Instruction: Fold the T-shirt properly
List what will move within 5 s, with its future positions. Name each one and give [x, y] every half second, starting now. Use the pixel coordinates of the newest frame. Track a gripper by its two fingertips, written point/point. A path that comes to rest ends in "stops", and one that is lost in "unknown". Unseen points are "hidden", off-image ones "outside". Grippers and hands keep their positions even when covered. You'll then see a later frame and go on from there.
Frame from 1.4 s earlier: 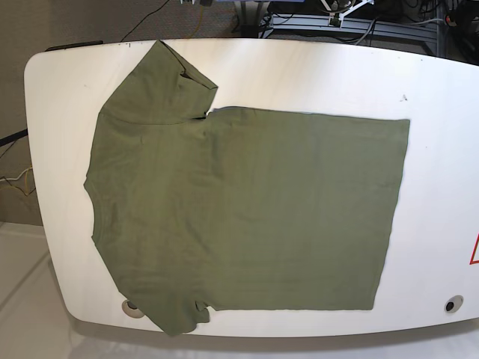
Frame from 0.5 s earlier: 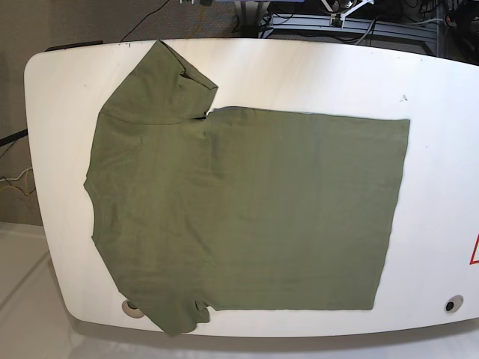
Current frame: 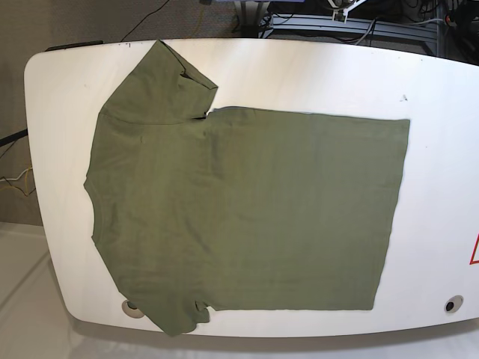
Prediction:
robot's left gripper: [339, 4]/[339, 4] [339, 7]/[339, 7] [339, 7]/[339, 7] [339, 7]/[339, 7] [340, 8]/[340, 8] [346, 3]/[346, 3] [363, 7]/[363, 7] [369, 4]/[369, 4] outside [384, 12]/[383, 12] [394, 44]/[394, 44]

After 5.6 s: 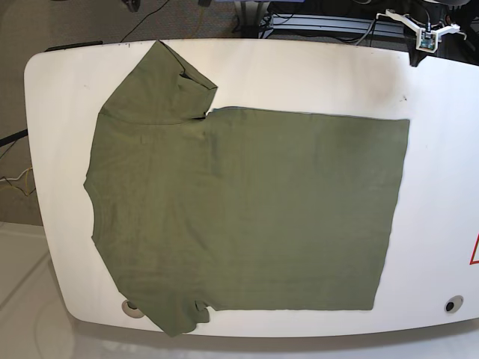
robot's left gripper: [413, 68]/[413, 68] [407, 83]/[403, 82] [443, 119]/[434, 118] [437, 117]/[425, 116] [436, 114]/[421, 112] [440, 109]/[425, 108] [438, 113]/[425, 112] [439, 114]/[425, 114] [438, 114]/[423, 114] [457, 118]/[443, 121] [468, 119]/[451, 126]
robot's right gripper: [125, 15]/[125, 15] [124, 53]/[120, 53] [127, 78]/[117, 77] [134, 86]/[119, 83] [135, 101]/[118, 96] [124, 107]/[109, 101] [121, 112]/[107, 106] [133, 110]/[117, 104] [143, 104]/[141, 104] [144, 107]/[143, 107] [144, 107]/[143, 107]

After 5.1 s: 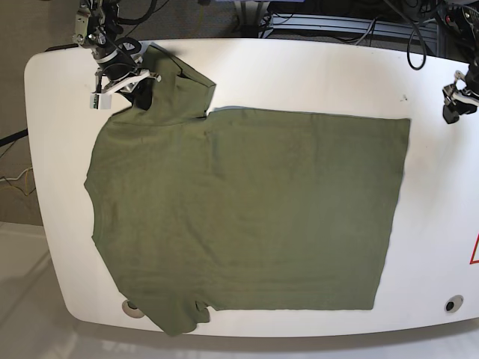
olive green T-shirt: [235, 200] [235, 200] [235, 200] [235, 200] [235, 200] [235, 200] [234, 200] [232, 198] [229, 185] [229, 177] [232, 176]
robot's left gripper: [468, 119]/[452, 126] [447, 122]/[431, 128] [419, 136]/[403, 139] [409, 137]/[394, 139] [403, 134]/[388, 135] [395, 133]/[393, 133] [389, 132]/[389, 132] [389, 129]/[388, 129] [388, 114]/[388, 114] [402, 110]/[401, 110] [407, 109]/[407, 109]
robot's right gripper: [144, 108]/[143, 108] [142, 109]/[142, 109] [142, 109]/[142, 108] [142, 109]/[142, 109] [142, 109]/[142, 109] [142, 110]/[141, 109] [140, 110]/[139, 110] [128, 109]/[128, 109] [111, 103]/[110, 103] [107, 96]/[107, 96] [98, 106]/[98, 106]

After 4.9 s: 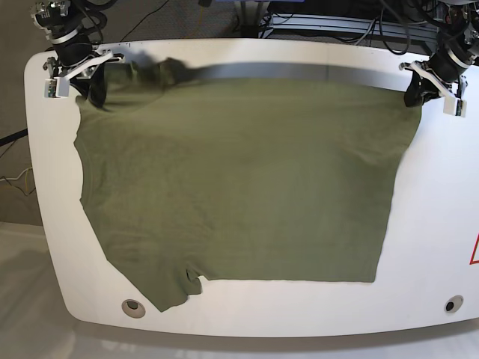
olive green T-shirt: [232, 177] [230, 175] [229, 191] [231, 201] [232, 205] [233, 207] [234, 209] [233, 210] [231, 211] stops
robot's left gripper: [410, 110]/[409, 110] [404, 110]/[404, 110] [408, 137]/[407, 137] [408, 147]/[408, 147] [408, 162]/[408, 161] [411, 172]/[411, 172] [411, 175]/[411, 175] [414, 184]/[412, 184] [421, 184]/[406, 186] [418, 182]/[404, 183] [415, 177]/[400, 176]
robot's right gripper: [98, 106]/[98, 106] [97, 109]/[96, 109] [95, 131]/[95, 131] [111, 159]/[111, 159] [108, 175]/[108, 175] [107, 190]/[106, 190] [115, 188]/[115, 188] [116, 191]/[116, 191] [120, 202]/[102, 197] [112, 203]/[92, 198] [83, 177]/[63, 170]

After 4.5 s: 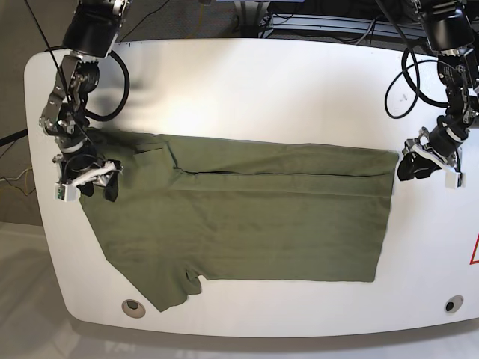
robot's left gripper: [418, 182]/[404, 183] [415, 177]/[400, 176] [416, 170]/[401, 171] [414, 164]/[399, 165] [414, 163]/[399, 164] [413, 163]/[397, 163] [413, 164]/[398, 165] [415, 175]/[400, 177] [412, 167]/[399, 172] [410, 167]/[397, 171] [407, 169]/[394, 174]
robot's right gripper: [112, 203]/[92, 198] [83, 177]/[63, 170] [62, 152]/[45, 142] [85, 140]/[69, 130] [89, 145]/[73, 135] [83, 149]/[69, 138] [85, 148]/[84, 147] stops

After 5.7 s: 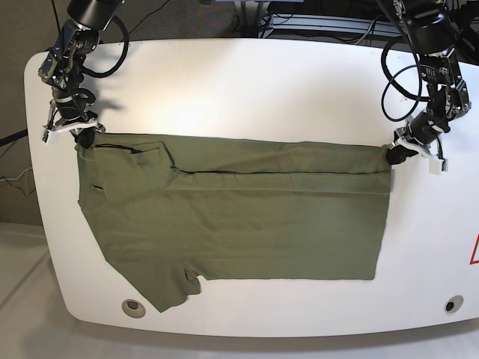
olive green T-shirt: [228, 211] [228, 203] [229, 192] [228, 181] [227, 168] [225, 156] stops
robot's left gripper: [394, 163]/[394, 164] [392, 156]/[392, 156] [393, 153]/[393, 153] [394, 115]/[394, 115] [408, 95]/[408, 95] [407, 84]/[407, 84] [403, 82]/[401, 82] [414, 90]/[405, 91] [415, 110]/[415, 110] [418, 99]/[407, 99] [418, 107]/[398, 107]
robot's right gripper: [86, 148]/[85, 147] [87, 141]/[85, 141] [87, 140]/[86, 139] [92, 105]/[91, 105] [95, 80]/[94, 80] [94, 68]/[92, 67] stops

